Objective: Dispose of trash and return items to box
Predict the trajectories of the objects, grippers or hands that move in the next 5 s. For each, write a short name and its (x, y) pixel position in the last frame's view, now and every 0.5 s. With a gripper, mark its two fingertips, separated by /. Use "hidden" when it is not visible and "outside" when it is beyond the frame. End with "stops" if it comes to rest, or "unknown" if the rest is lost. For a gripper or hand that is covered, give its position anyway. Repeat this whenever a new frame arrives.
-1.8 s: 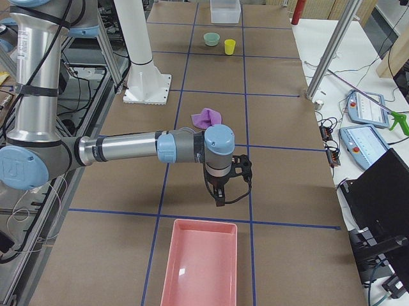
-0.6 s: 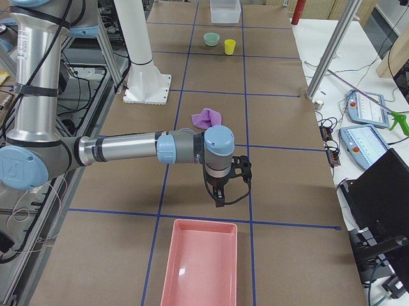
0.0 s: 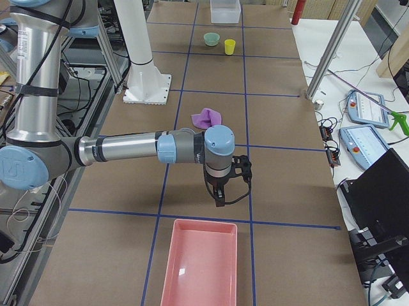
pale green bowl: (212, 39) (212, 39) (212, 39) (212, 39) (212, 39) (211, 39) (212, 38) (218, 25) (222, 14) (225, 7) (227, 1)
robot's left gripper: outside (224, 0)/(224, 3) (221, 14)/(220, 19) (218, 25)/(216, 30) (217, 31)/(215, 36) (216, 37)/(213, 42) (214, 41)/(213, 42) (217, 31)/(217, 32) (227, 8)/(227, 9) outside (226, 2)/(226, 2)
robot's right gripper: (216, 182)/(219, 204) (216, 181)/(219, 203) (216, 180)/(220, 201) (215, 178)/(219, 199) (214, 177)/(219, 198) (214, 177)/(219, 197) (213, 176)/(218, 196) (213, 176)/(218, 196) (214, 174)/(220, 194) stops

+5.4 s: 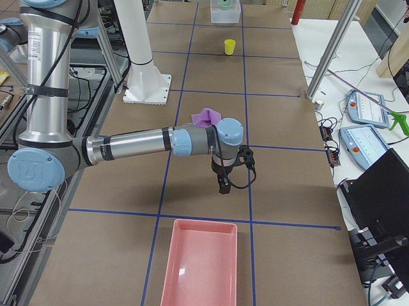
robot's left gripper: (223, 5)/(223, 6) (221, 6)/(221, 7) (222, 6)/(222, 6) outside/(227, 1) outside (240, 5)/(241, 9) (235, 22)/(235, 27) (231, 33)/(231, 39) (231, 37)/(231, 42) (231, 40)/(231, 45) (231, 45)/(231, 46)
robot's right gripper: (216, 172)/(222, 192) (216, 172)/(222, 192) (217, 172)/(222, 192) (217, 173)/(222, 192) (218, 170)/(225, 190) (218, 166)/(225, 185) stops

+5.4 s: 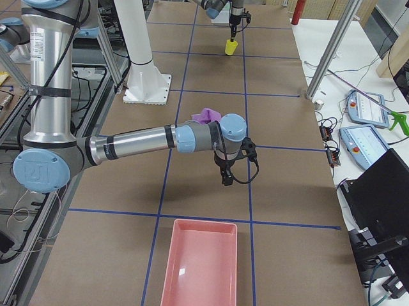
yellow cup: (231, 47) (235, 31) (238, 15) (235, 6) (232, 1) (231, 3) (231, 5) (230, 7) stops
robot's left gripper: (231, 45)/(231, 45) (236, 28)/(236, 28) (239, 4)/(239, 4) outside outside (232, 1)/(232, 1) (231, 7)/(231, 7) (231, 10)/(230, 10) (230, 10)/(230, 10) (234, 7)/(232, 9) (239, 3)/(238, 7)

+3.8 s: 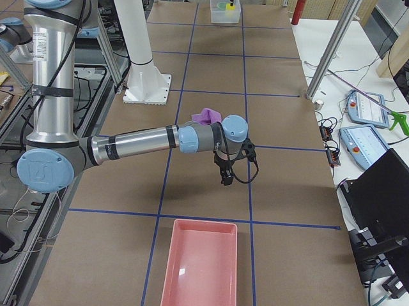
purple cloth: (207, 120) (207, 120) (207, 120) (207, 120) (207, 120) (207, 120) (207, 120) (211, 123) (215, 126) (219, 131) (215, 171)
robot's left gripper: (230, 10)/(230, 10) (231, 9)/(231, 10) (237, 3)/(235, 7) (240, 8)/(240, 12) (234, 20)/(235, 25) stops
robot's right gripper: (217, 164)/(223, 183) (217, 164)/(224, 183) (219, 163)/(225, 182) (223, 147)/(227, 165) (222, 123)/(223, 137) (213, 107)/(212, 118) (209, 104)/(208, 115) (209, 108)/(209, 116) (211, 111)/(211, 112) (220, 121)/(221, 121) (227, 165)/(227, 166)

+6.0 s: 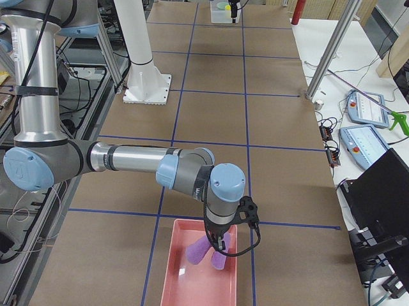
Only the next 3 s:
purple cloth: (208, 251) (208, 255) (207, 259) stops
robot's left gripper: (232, 22)/(233, 26) (231, 17)/(230, 22) (231, 2)/(228, 7) outside/(225, 1) outside stops
robot's right gripper: (212, 241)/(213, 244) (212, 230)/(216, 254) (221, 223)/(228, 250) (227, 217)/(233, 243) (230, 206)/(235, 230) (231, 200)/(236, 224) (231, 199)/(236, 222)

